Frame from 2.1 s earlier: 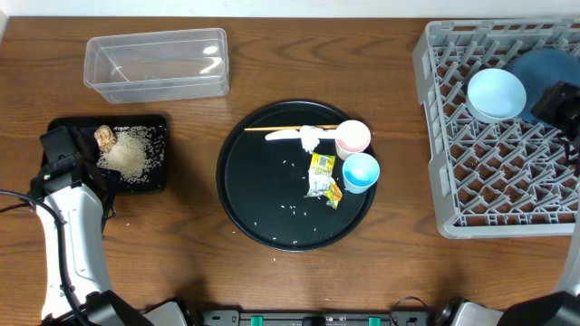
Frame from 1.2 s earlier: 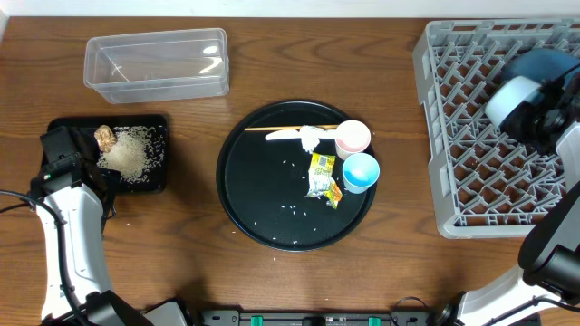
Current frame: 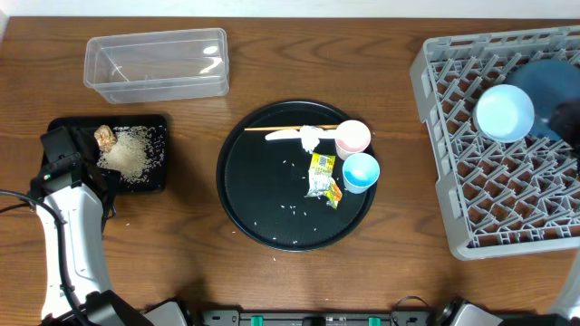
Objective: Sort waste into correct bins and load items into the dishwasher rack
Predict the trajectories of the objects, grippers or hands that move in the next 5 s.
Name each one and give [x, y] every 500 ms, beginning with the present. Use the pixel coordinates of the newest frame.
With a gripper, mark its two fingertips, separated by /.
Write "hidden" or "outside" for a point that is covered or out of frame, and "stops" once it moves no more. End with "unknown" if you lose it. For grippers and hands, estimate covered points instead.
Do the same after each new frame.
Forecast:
light blue bowl: [503, 113] [501, 114] hidden hidden hidden [531, 98] [513, 100] [495, 102] [489, 104] [496, 107] [496, 119]
right gripper: [550, 125]/[556, 109] [486, 116]/[489, 90] [471, 124]/[470, 97] [474, 125]/[474, 103] [500, 109]/[499, 94] [530, 89]/[529, 83] [517, 93]/[516, 87] [503, 97]/[503, 91] [499, 101]/[499, 95] [510, 106]/[511, 101] [530, 117]/[532, 96]

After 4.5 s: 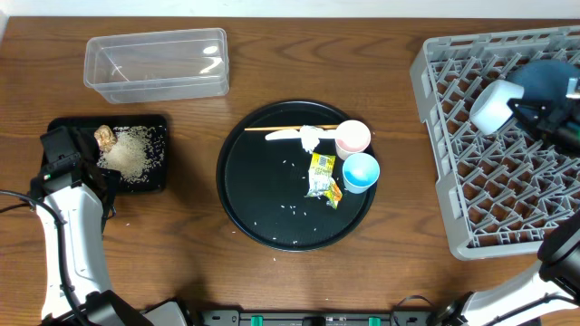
light blue bowl: [496, 107] [496, 119] [496, 128] hidden [496, 128] stops
right gripper: [510, 106]/[511, 101] [530, 117]/[532, 96] [510, 129]/[509, 98] [398, 146]/[386, 117] [351, 165]/[344, 140] [348, 176]/[344, 150] [346, 177]/[343, 154] [339, 186]/[332, 163] [342, 186]/[335, 166] stops

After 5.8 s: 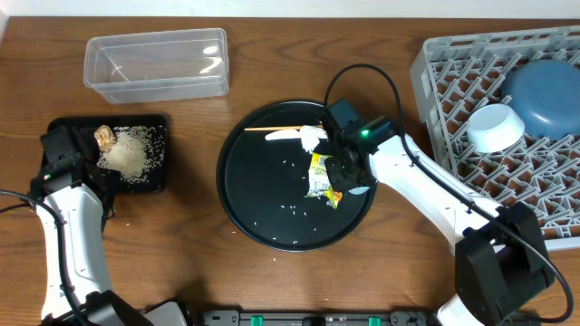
left gripper: [107, 195]/[101, 188] [107, 195]/[101, 188] [107, 195]/[101, 188] [107, 195]/[101, 188] [107, 195]/[101, 188] [109, 183]/[85, 184] [144, 167]/[105, 165] [222, 172]/[185, 161] [294, 184]/[263, 169] [324, 189]/[296, 172] [331, 193]/[306, 175]
right gripper: [342, 186]/[334, 165] [326, 179]/[319, 156] [310, 173]/[303, 147] [305, 170]/[297, 142] [393, 120]/[393, 90] [427, 110]/[433, 80] [433, 111]/[441, 81] stops

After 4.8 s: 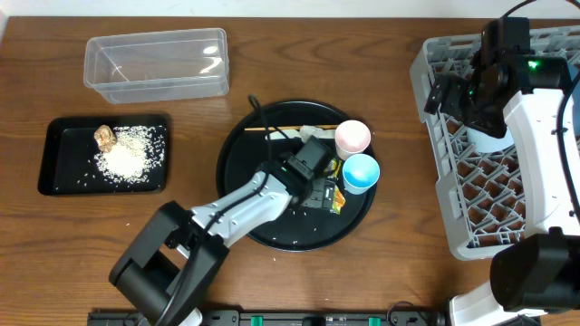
yellow snack wrapper: [329, 184] [329, 183] [330, 183] [335, 186] [337, 189] [335, 189] [313, 174] [239, 93] [161, 38] [134, 29] [157, 55]
left gripper: [331, 193]/[304, 175] [332, 193]/[307, 174] [332, 192]/[310, 174] [337, 194]/[314, 175] [340, 193]/[320, 179] [334, 188]/[325, 182] [311, 174]/[305, 170] [243, 104]/[237, 102] [173, 55]/[167, 56] [150, 47]/[144, 49] [166, 49]/[129, 59]

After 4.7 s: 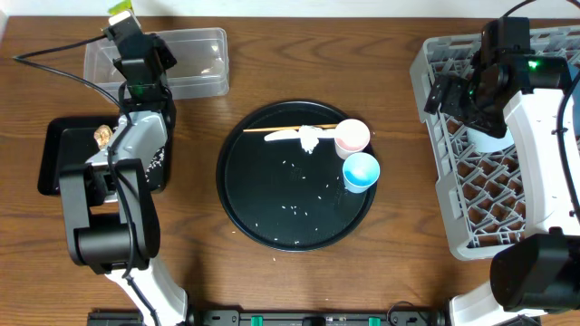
yellow snack wrapper: [132, 25] [173, 74] stops
crumpled white tissue: [310, 138] [310, 138] [310, 138] [310, 138] [310, 138] hidden hidden hidden hidden [316, 135] [315, 127]
left gripper: [149, 44]/[142, 46] [178, 53]/[121, 67] [193, 62]/[122, 68] [260, 111]/[215, 98] [305, 139]/[272, 128] [310, 140]/[280, 130] [314, 141]/[289, 131] [316, 142]/[296, 133] [315, 140]/[302, 134] [313, 136]/[306, 132] [278, 112]/[272, 109]

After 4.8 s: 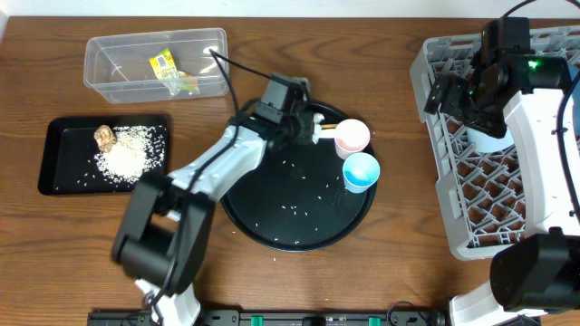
crumpled white tissue: [315, 127] hidden hidden hidden hidden hidden [145, 83] stops
blue cup: [361, 173] [361, 173] [361, 173] [361, 173] [361, 173] [361, 173] [361, 173] [361, 173] [362, 172] [365, 168] [370, 161]
left gripper: [311, 128]/[304, 124] [240, 94]/[234, 92] [169, 60]/[163, 61] [162, 55]/[127, 64] [197, 76]/[133, 82] [234, 101]/[178, 98] [268, 118]/[230, 112] [273, 125]/[240, 118] [272, 131]/[245, 123] [269, 136]/[245, 129] [265, 143]/[243, 137]

